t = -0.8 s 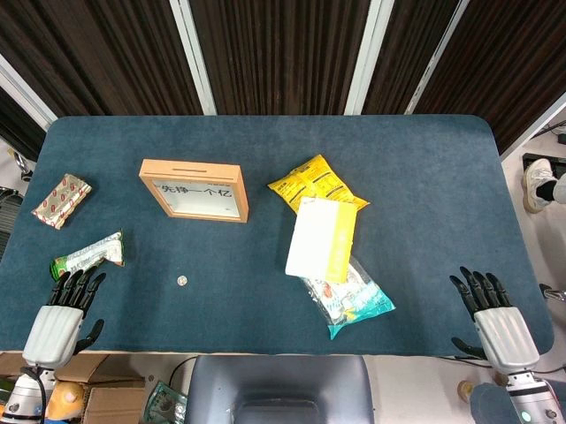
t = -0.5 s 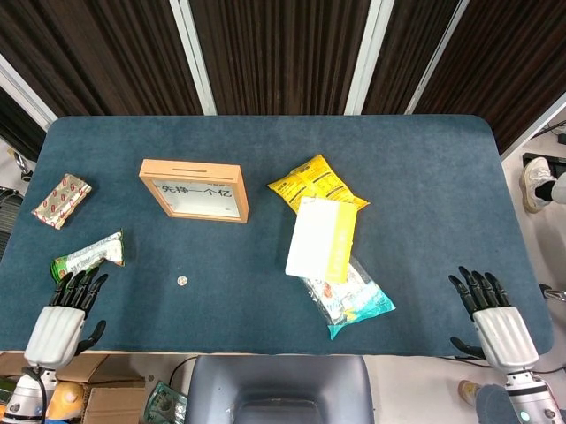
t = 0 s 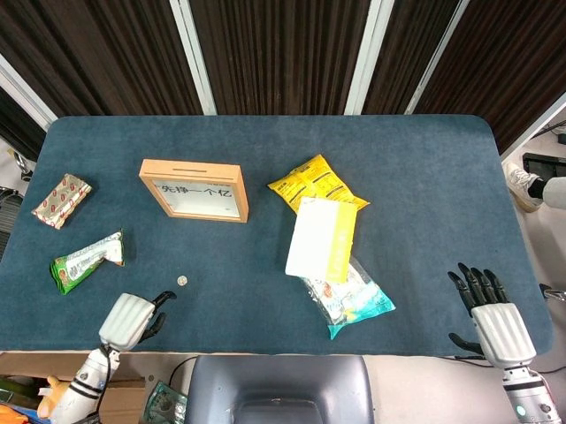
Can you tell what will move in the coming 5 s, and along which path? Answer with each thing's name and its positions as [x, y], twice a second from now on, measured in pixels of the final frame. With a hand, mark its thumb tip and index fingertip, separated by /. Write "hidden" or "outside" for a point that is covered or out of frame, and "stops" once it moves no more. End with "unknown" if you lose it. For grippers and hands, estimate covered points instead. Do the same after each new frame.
left robot hand: [164, 314]/[175, 297] [180, 296]/[187, 279] [180, 293]/[185, 276] [179, 290]/[183, 275] [178, 288]/[181, 275] [178, 287]/[181, 274] [179, 283]/[183, 273] [180, 281]/[182, 272] [180, 281]/[182, 272] [179, 262]/[181, 255] [179, 233]/[180, 229]

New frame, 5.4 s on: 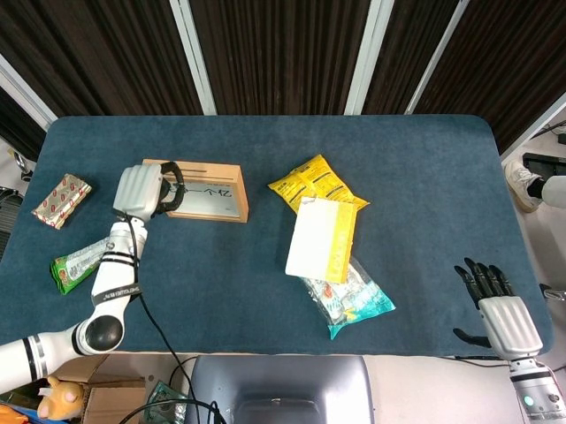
left robot hand: [183, 187]/[183, 183] [187, 167]/[187, 163] [188, 167]/[188, 162] [188, 167]/[189, 163] [189, 168]/[190, 163] [189, 168]/[190, 163] [190, 167]/[191, 163] [191, 168]/[191, 163] [192, 167]/[193, 161] [193, 169]/[196, 151] [166, 197]/[172, 159]
right robot hand: [454, 329]/[455, 266] [460, 326]/[464, 262] [461, 324]/[467, 261] [462, 324]/[469, 260] [465, 323]/[471, 260] [465, 323]/[472, 260] [466, 323]/[472, 260] [466, 323]/[473, 260] [465, 323]/[473, 260] [464, 324]/[471, 260] [461, 328]/[465, 264]

